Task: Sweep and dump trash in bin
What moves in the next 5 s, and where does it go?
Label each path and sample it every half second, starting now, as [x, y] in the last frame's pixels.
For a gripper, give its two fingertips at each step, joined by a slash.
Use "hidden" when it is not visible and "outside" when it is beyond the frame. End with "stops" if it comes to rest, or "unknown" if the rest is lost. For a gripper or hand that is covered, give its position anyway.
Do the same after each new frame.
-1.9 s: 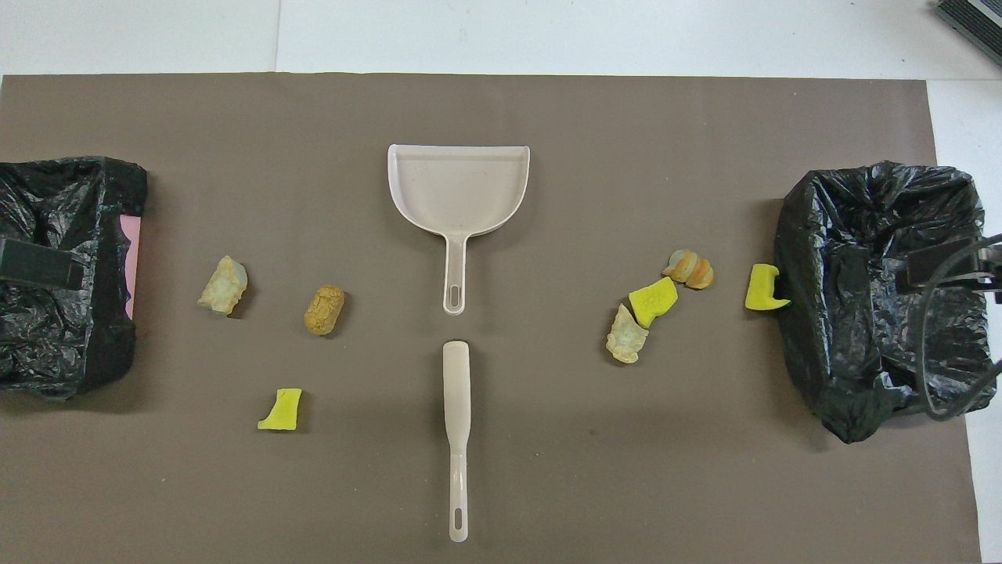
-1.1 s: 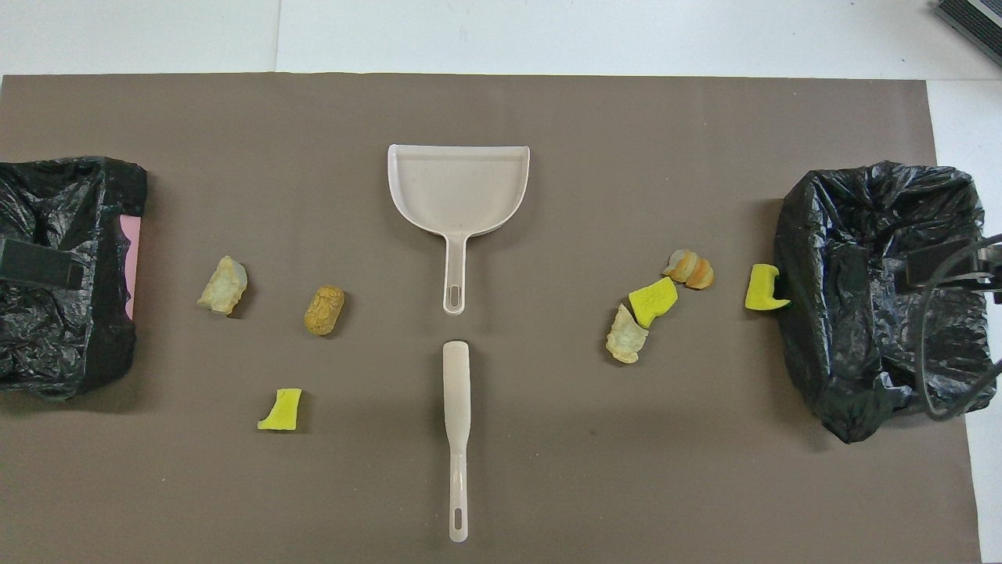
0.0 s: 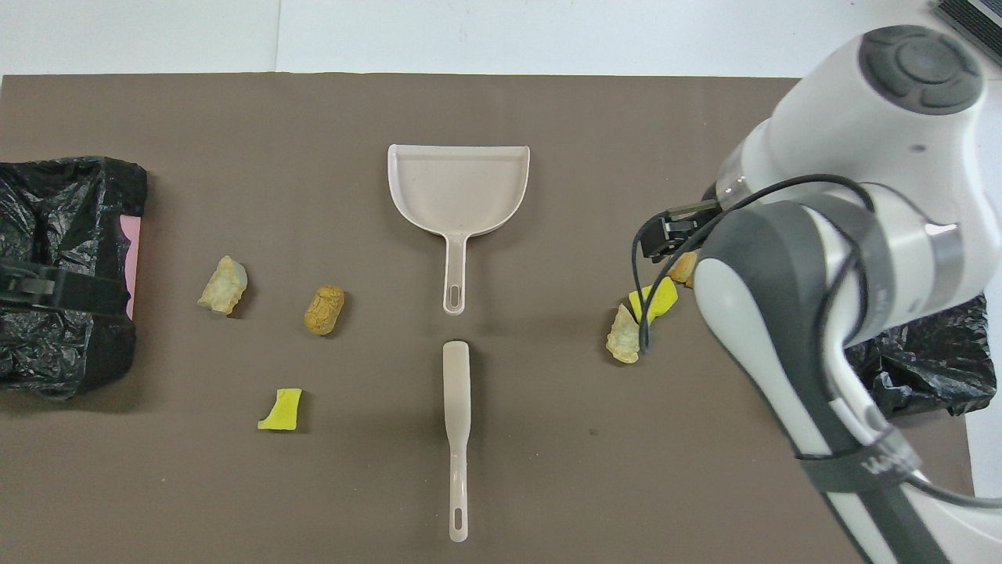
beige dustpan: [459, 207] [459, 207] [459, 207] [459, 207] [460, 207] [463, 204] [463, 202] [475, 222] [486, 257] [496, 273] [504, 284]
beige hand brush: [456, 439] [456, 439] [456, 439] [456, 439] [455, 438] [446, 434] [390, 408] [281, 354] [186, 318] [193, 333] [207, 347]
robot's left gripper: [115, 301]/[15, 290] [283, 403]/[199, 389] [409, 450]/[337, 442] [473, 483]/[409, 477] [478, 483]/[429, 482] [456, 479]/[439, 479] [407, 449]/[390, 451] [279, 384]/[260, 386] [182, 362]/[163, 364] [176, 381]/[157, 383] [231, 395]/[213, 396]
robot's right gripper: [721, 242]/[652, 253] [596, 235]/[530, 238] [509, 237]/[447, 234] [483, 260]/[424, 258] [486, 267]/[443, 266] [475, 268]/[455, 269] [483, 255]/[464, 258] [534, 250]/[516, 260] [565, 288]/[554, 306] [582, 283]/[578, 303] [584, 282]/[580, 302]

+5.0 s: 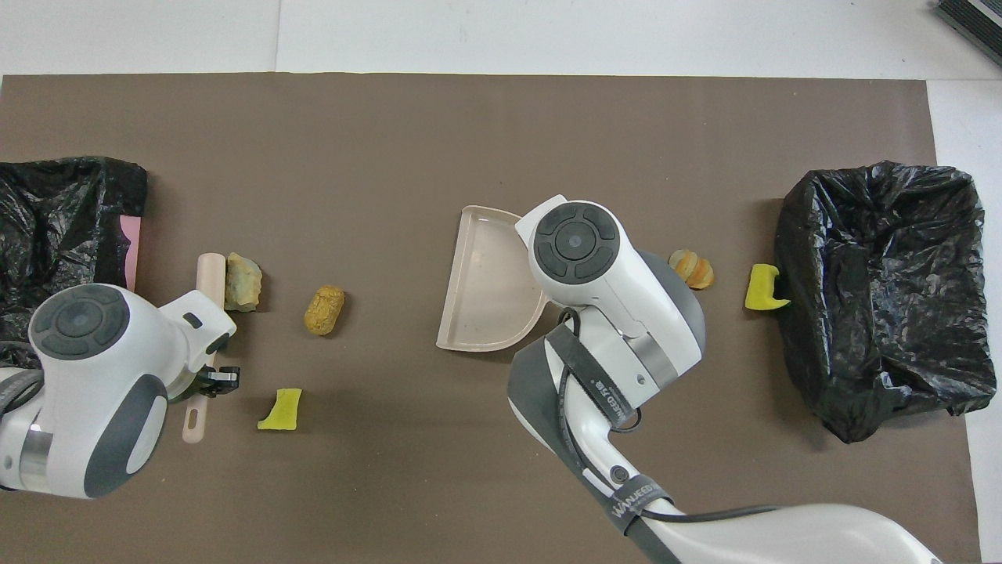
beige hand brush: [204, 346] [301, 378] [345, 381] [416, 388] [435, 373] [384, 397] [290, 451] [244, 479] [274, 451] [324, 401] [400, 350]
pale striped bread piece: [240, 282] [333, 302] [371, 302] [449, 311] [480, 304] [471, 314] [472, 319] [475, 329] [478, 332] stops
brown nugget: [324, 310] [368, 315] [404, 315] [475, 324] [502, 323] [500, 325] [500, 327] [505, 334] [508, 336] stops
yellow sponge scrap: [282, 410] hidden hidden hidden hidden hidden hidden [284, 409] [306, 398] [351, 362] [424, 313]
robot's left gripper: [229, 394]/[210, 394] [305, 418]/[288, 419] [352, 420]/[336, 422] [418, 431]/[401, 430] [445, 413]/[427, 412] [331, 460]/[312, 461] [261, 509]/[241, 516] [258, 522]/[239, 532] [320, 465]/[304, 475] [380, 393]/[366, 403] [427, 380]/[413, 388]

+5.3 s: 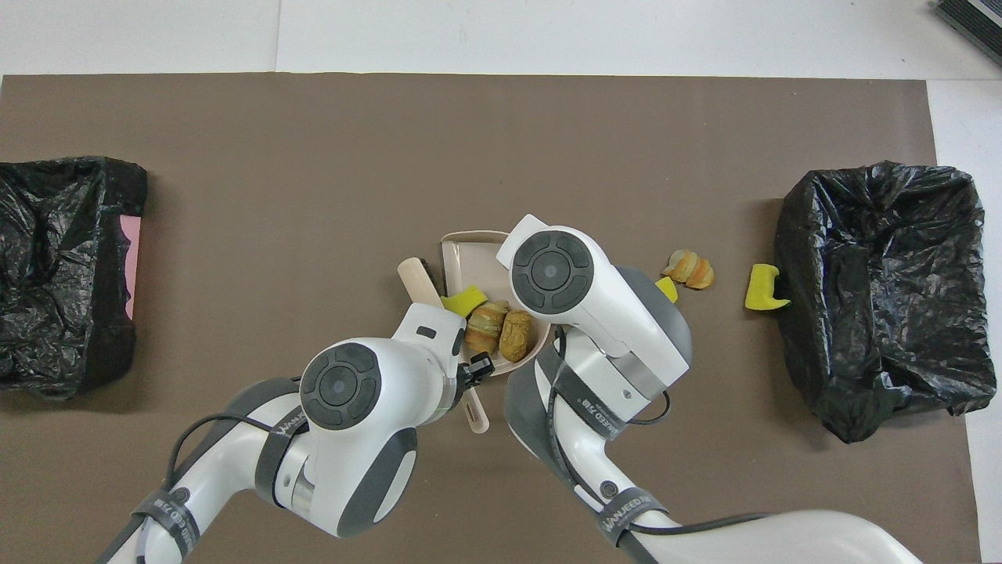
beige dustpan: [507, 301] [510, 300] [515, 285] [520, 274] [523, 269] [523, 266] [538, 254] [594, 238] [717, 228] [835, 234] [930, 248]
beige hand brush: [443, 345] [458, 326] [446, 322] [443, 314] [456, 296] [470, 275] [461, 291] [426, 373] [417, 461] [421, 499] [426, 507]
pale striped bread piece: [485, 327] [499, 317] [504, 303] [509, 292] [512, 287] [511, 283] [525, 272] [578, 258] [697, 249] [809, 256] [900, 268]
brown nugget: [515, 335] [527, 332] [532, 319] [538, 309] [540, 305] [537, 303] [552, 292] [609, 277] [731, 271] [848, 279] [942, 292]
yellow sponge scrap: [462, 301] [484, 287] [471, 275] [469, 266] [482, 257] [489, 238] [504, 216] [558, 200] [680, 188] [793, 193] [883, 207]
robot's left gripper: [470, 375]/[456, 383] [484, 358]/[470, 365] [466, 352]/[452, 360] [469, 355]/[454, 363] [491, 325]/[477, 333] [516, 279]/[501, 288] [488, 330]/[472, 336] [430, 448]/[413, 450] [420, 524]/[402, 525] [435, 550]/[419, 552] [438, 557]/[421, 559]
robot's right gripper: [583, 276]/[586, 296] [587, 274]/[590, 294] [603, 252]/[605, 272] [613, 246]/[615, 267] [603, 247]/[606, 267] [602, 253]/[602, 273] [620, 239]/[621, 260] [715, 212]/[717, 234] [830, 205]/[832, 228] [981, 211]/[983, 236] outside

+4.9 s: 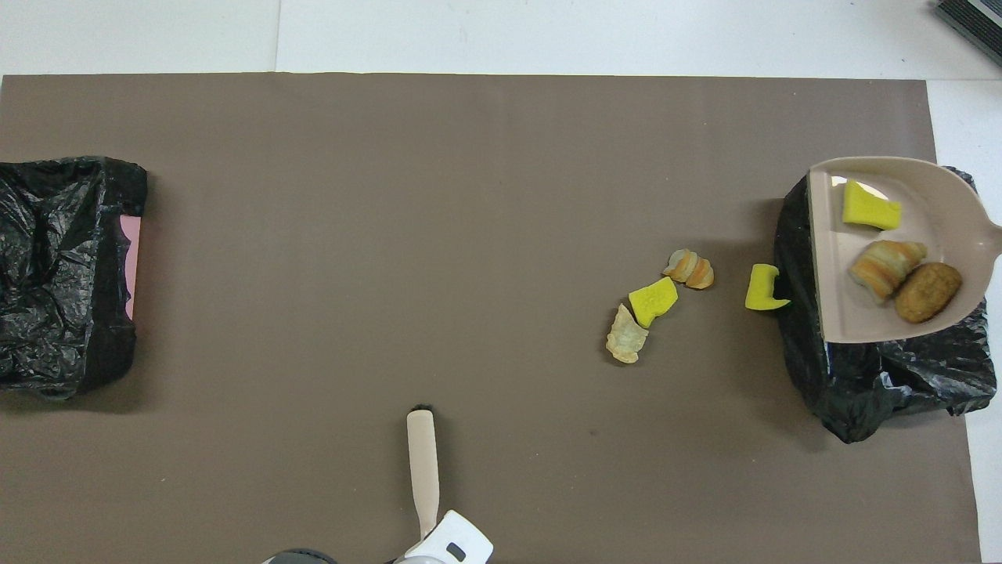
beige dustpan: [916, 248] [971, 251] hidden hidden hidden [999, 227] [983, 237] [889, 232] [734, 216] [594, 207] [517, 209]
pale striped bread piece: [886, 268] [934, 272] [914, 279] stops
brown nugget: [928, 291] [971, 300] [927, 320] [911, 327] stops
yellow sponge scrap: [869, 205] [927, 222] [935, 261] [936, 274] [936, 274] [936, 274] hidden hidden hidden [936, 274] [936, 274]
robot's left gripper: [438, 557]/[421, 559] [443, 552]/[403, 555] [446, 497]/[384, 499] [406, 357]/[337, 353] [288, 291]/[206, 279] [134, 276]/[34, 263] [51, 279]/outside [30, 278]/outside stops
robot's right gripper: outside outside outside outside outside outside outside outside [836, 223]/[828, 246] [670, 253]/[655, 269] [554, 281]/[534, 287]

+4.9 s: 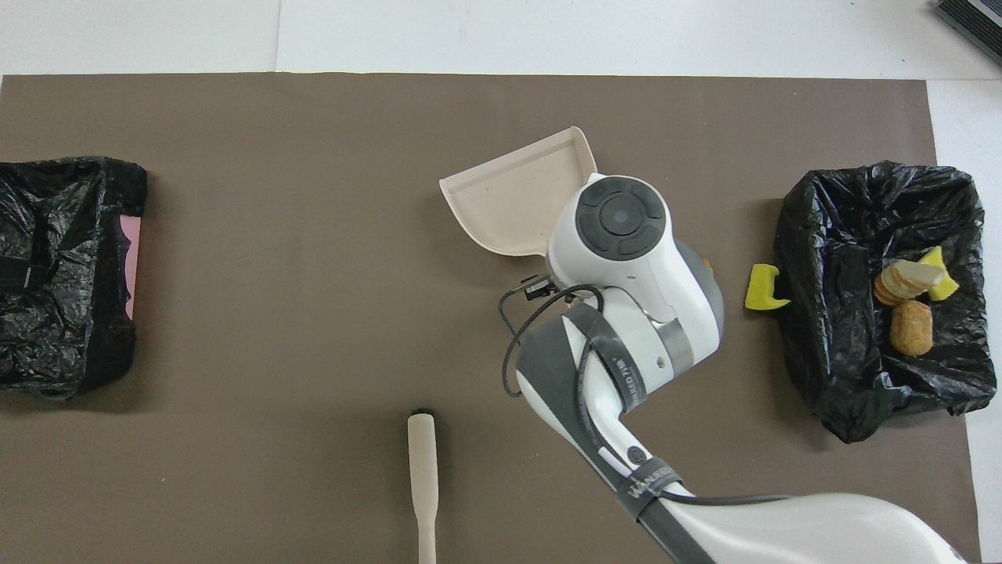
beige dustpan: [529, 207] [462, 217] stops
robot's left gripper: [25, 276]/outside [28, 276]/outside [25, 276]/outside [25, 276]/outside [25, 276]/outside [45, 265]/outside [210, 222]/[120, 205] [406, 227]/[336, 223] [485, 281]/[425, 282] [484, 284]/[429, 287] [471, 283]/[449, 285]
robot's right gripper: [577, 275]/[558, 283] [477, 291]/[457, 293] [491, 273]/[435, 277] [494, 306]/[432, 314] [503, 361]/[437, 373] [497, 441]/[432, 455] [477, 509]/[414, 522] [460, 542]/[409, 554] [434, 549]/[417, 551] [437, 538]/[420, 540] [446, 538]/[430, 539]

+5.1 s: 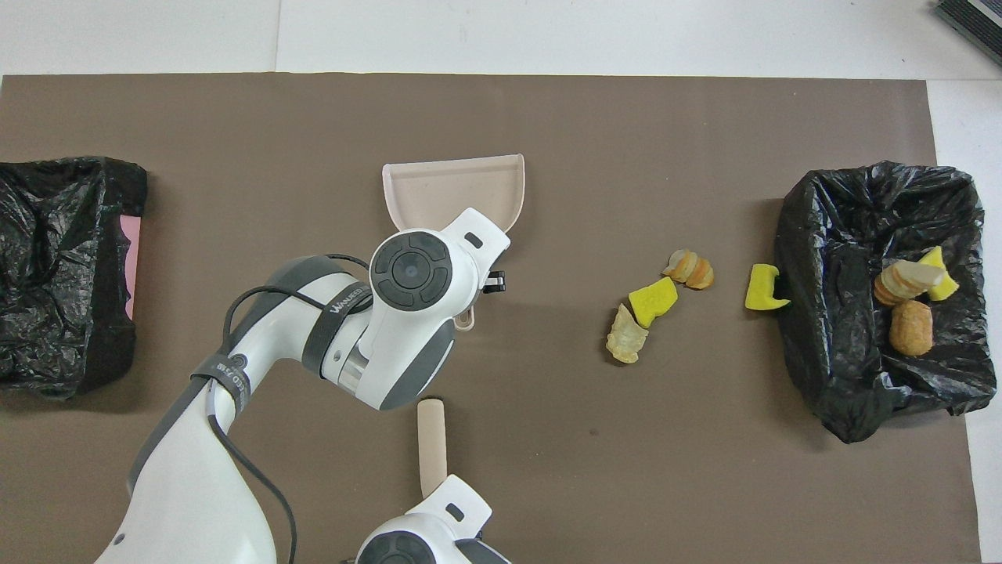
beige dustpan: [456, 218] [462, 202] [438, 238] [433, 272] [441, 295] [445, 323] [450, 333] stops
beige hand brush: [434, 497] [495, 458] [598, 380] [688, 338] [758, 335] [760, 337] [707, 349] [626, 363] [551, 380] [514, 377] [564, 345]
pale bread piece: [626, 335] [626, 335] [626, 335] [626, 335] [626, 335] [626, 335] [623, 337] [589, 351] [543, 367] hidden [524, 381]
yellow sponge scrap: [653, 299] [653, 299] [653, 299] [653, 299] [653, 299] [653, 299] [640, 300] [587, 311] [510, 337] [459, 357] [460, 356]
orange striped croissant piece: [689, 269] [689, 269] [689, 269] [689, 269] [689, 269] [689, 269] [663, 267] [593, 272] [535, 283] [524, 285] [524, 285]
yellow and green sponge scrap: [764, 288] [764, 288] [764, 288] [764, 288] hidden hidden hidden [648, 297] [569, 316] [516, 326] [520, 321]
robot's left gripper: [470, 282]/[451, 284] [457, 280]/[437, 277] [386, 302]/[370, 288] [353, 321]/[342, 303] [354, 329]/[347, 310] [361, 350]/[356, 330] [366, 361]/[362, 341] stops
robot's right gripper: [451, 537]/[435, 538] [502, 504]/[485, 502] [600, 423]/[582, 421] [690, 371]/[672, 369] [761, 371]/[743, 368] [760, 372]/[742, 369] [707, 378]/[690, 377] [643, 395]/[626, 395] [556, 425]/[540, 429] [530, 427]/[512, 431] [621, 360]/[604, 364]

